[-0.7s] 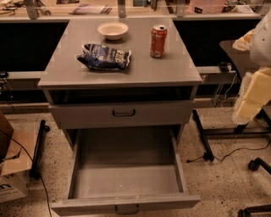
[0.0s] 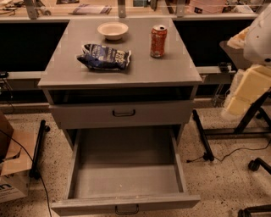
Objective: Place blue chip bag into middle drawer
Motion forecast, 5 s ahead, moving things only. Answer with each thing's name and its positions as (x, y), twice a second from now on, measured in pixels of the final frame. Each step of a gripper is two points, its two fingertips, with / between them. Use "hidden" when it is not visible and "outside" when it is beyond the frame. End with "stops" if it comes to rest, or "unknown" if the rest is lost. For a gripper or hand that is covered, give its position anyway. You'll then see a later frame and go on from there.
robot gripper with yellow fingers: (227, 117)/(229, 43) (190, 101)/(198, 35) (153, 85)/(168, 28) (139, 78)/(154, 25) (124, 81)/(141, 34) (112, 84)/(129, 43) (104, 82)/(120, 47) (100, 78)/(114, 47) (99, 71)/(112, 43) (98, 67)/(108, 47) (100, 62)/(105, 51)

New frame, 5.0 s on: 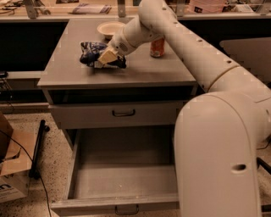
blue chip bag: (102, 56) (103, 60) (105, 85) (110, 122) (116, 153) (127, 164) (130, 168) (140, 173) (152, 174) (160, 174) (159, 177)
robot gripper with yellow fingers: (100, 62)/(105, 51) (100, 65)/(105, 53) (102, 90)/(107, 76) (107, 127)/(112, 111) (113, 158)/(117, 143) (124, 168)/(128, 156) (127, 171)/(131, 160) (136, 176)/(140, 165) (148, 176)/(151, 167) (156, 175)/(159, 166) (155, 176)/(160, 167)

